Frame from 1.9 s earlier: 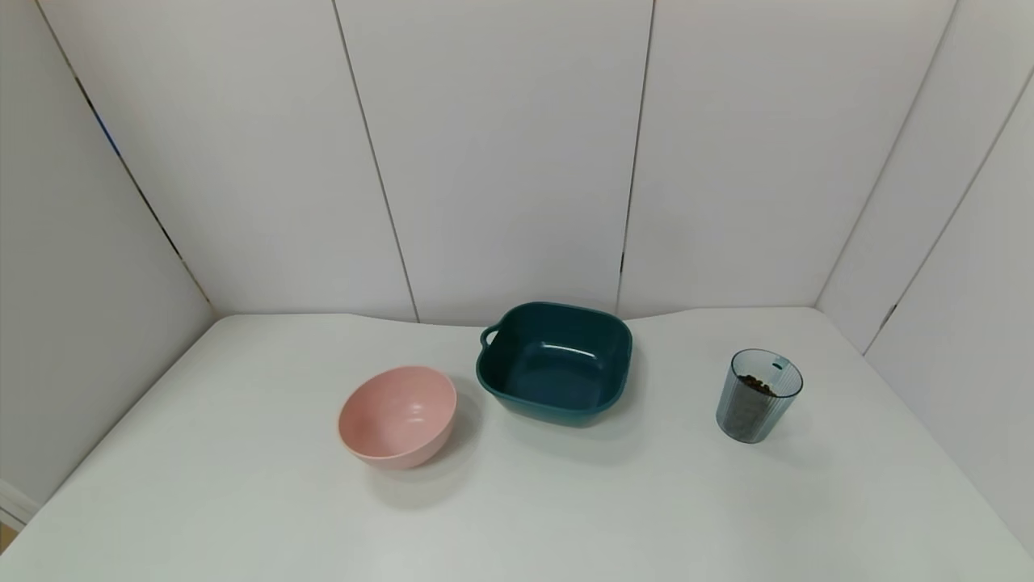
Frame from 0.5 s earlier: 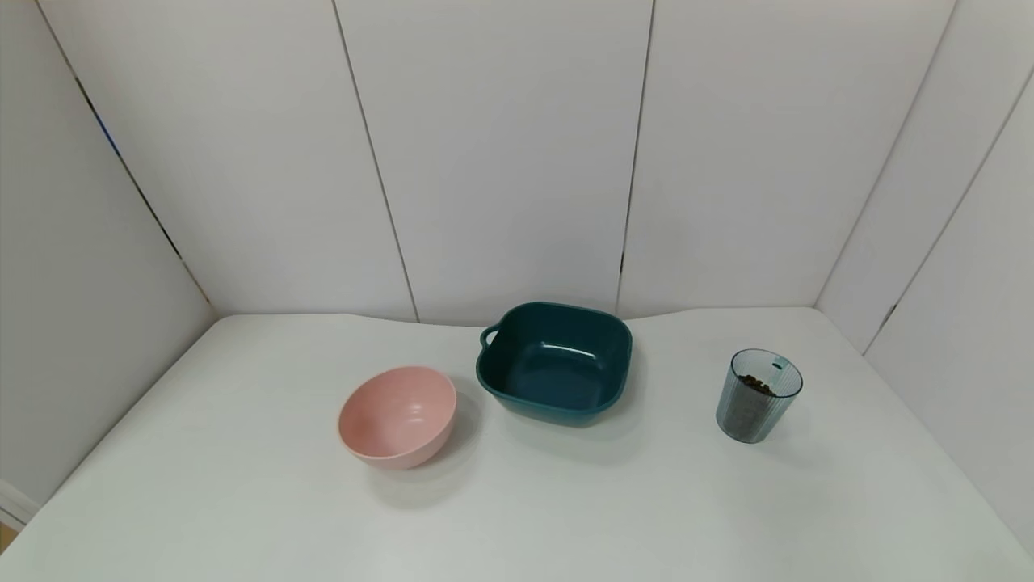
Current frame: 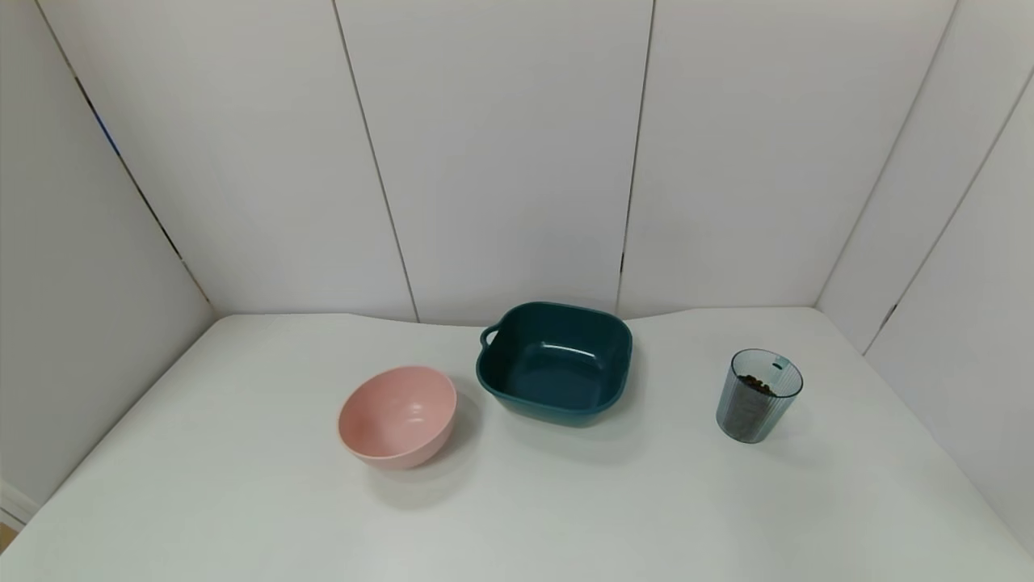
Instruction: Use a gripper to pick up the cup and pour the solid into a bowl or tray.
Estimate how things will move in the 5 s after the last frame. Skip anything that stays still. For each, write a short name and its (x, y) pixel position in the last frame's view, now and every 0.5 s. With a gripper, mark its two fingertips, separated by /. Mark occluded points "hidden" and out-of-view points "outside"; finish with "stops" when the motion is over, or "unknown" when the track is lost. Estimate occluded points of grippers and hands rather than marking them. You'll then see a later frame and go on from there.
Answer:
robot's right gripper: outside (906, 397)/(994, 381) (806, 439)/(880, 420) (749, 444)/(816, 429) (730, 425)/(792, 415) (725, 415)/(787, 408) (720, 407)/(781, 401) (720, 403)/(781, 398) (727, 401)/(775, 397) stops

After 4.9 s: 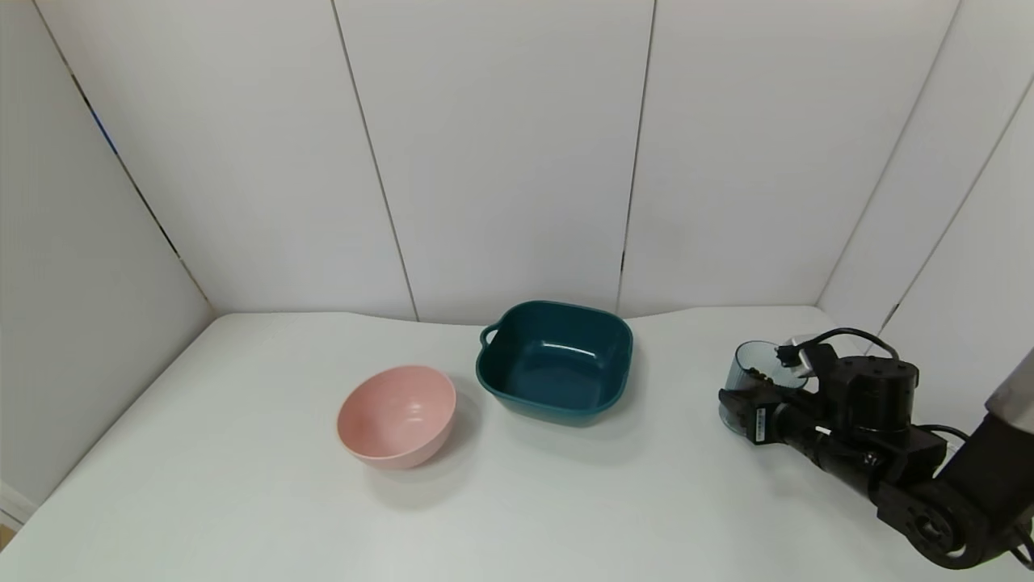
translucent blue cup: (761, 388) (751, 352) (729, 318) (688, 310) (669, 318) (662, 325) (659, 330) hidden hidden (652, 336) (655, 340)
brown coffee beans: (753, 399) (744, 365) (725, 334) (689, 325) hidden hidden hidden hidden hidden hidden hidden
robot's right gripper: (727, 398)/(775, 393) (722, 376)/(771, 362) (696, 342)/(746, 320) (662, 326)/(708, 296) (654, 346)/(695, 308) (649, 357)/(683, 312) (647, 361)/(676, 311) (649, 368)/(668, 315) (654, 372)/(666, 319) stops

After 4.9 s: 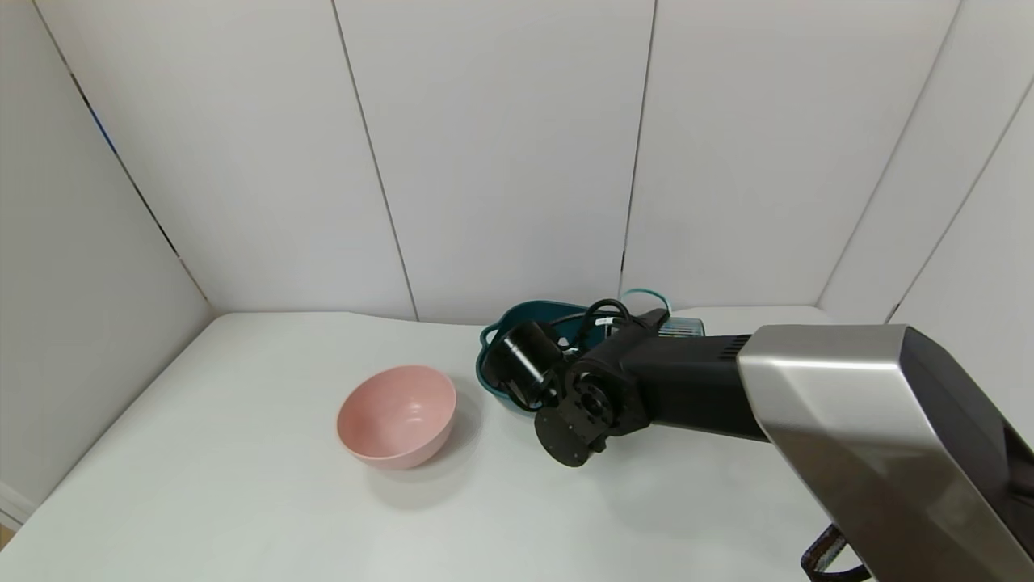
translucent blue cup: (654, 339) (656, 341) (655, 343) (654, 344) (652, 339) hidden hidden (692, 315) (719, 301) (729, 294) (723, 304)
robot's right gripper: (660, 371)/(662, 318) (663, 370)/(663, 317) (662, 371)/(662, 318) (661, 372)/(660, 320) (654, 370)/(658, 318) (657, 356)/(672, 305) (659, 341)/(691, 294) (667, 335)/(718, 304) (696, 312)/(755, 298) (695, 306)/(752, 301) (690, 313)/(744, 313)

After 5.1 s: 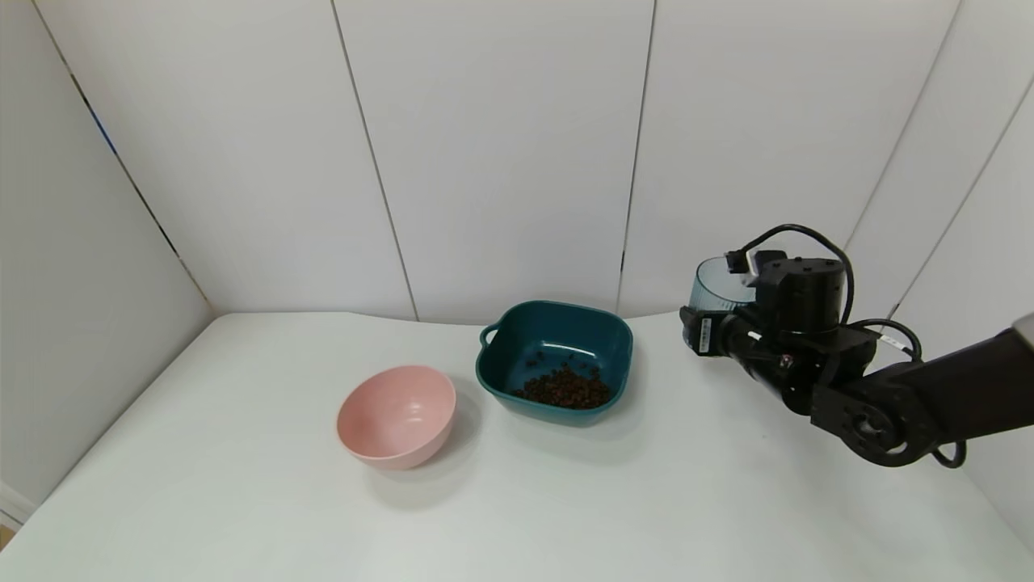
translucent blue cup: (722, 306) (703, 339) (694, 357) stops
robot's right gripper: (688, 316)/(741, 316) (673, 349)/(722, 348) (667, 364)/(714, 362) (660, 370)/(712, 367) (662, 373)/(719, 369) (686, 390)/(750, 382) (739, 398)/(814, 385) (841, 455)/(928, 430) (1011, 524)/outside outside outside

